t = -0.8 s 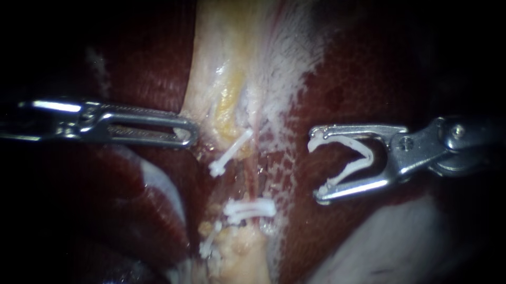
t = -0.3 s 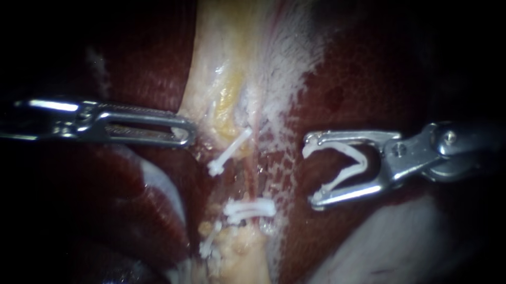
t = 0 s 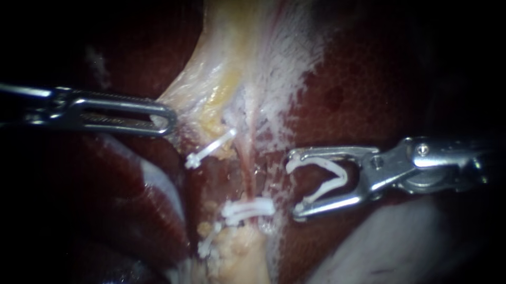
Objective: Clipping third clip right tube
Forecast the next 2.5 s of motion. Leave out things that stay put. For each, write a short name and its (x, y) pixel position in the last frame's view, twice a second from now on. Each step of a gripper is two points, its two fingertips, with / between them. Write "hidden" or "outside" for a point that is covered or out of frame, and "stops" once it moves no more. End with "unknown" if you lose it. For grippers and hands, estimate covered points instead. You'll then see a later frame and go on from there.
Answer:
white surgical clip: (317, 183) (287, 185) (270, 189) (251, 200) (241, 200) (239, 196)
pale gallbladder tissue: (223, 80) (212, 88) stops
left gripper: (173, 121)/(172, 115) (162, 138)/(159, 129) (162, 144)/(157, 134) stops
right gripper: (289, 155)/(293, 215) (263, 159)/(263, 214) (244, 163)/(245, 215) (224, 179)/(230, 232) (216, 181)/(218, 227) (213, 186)/(213, 206)

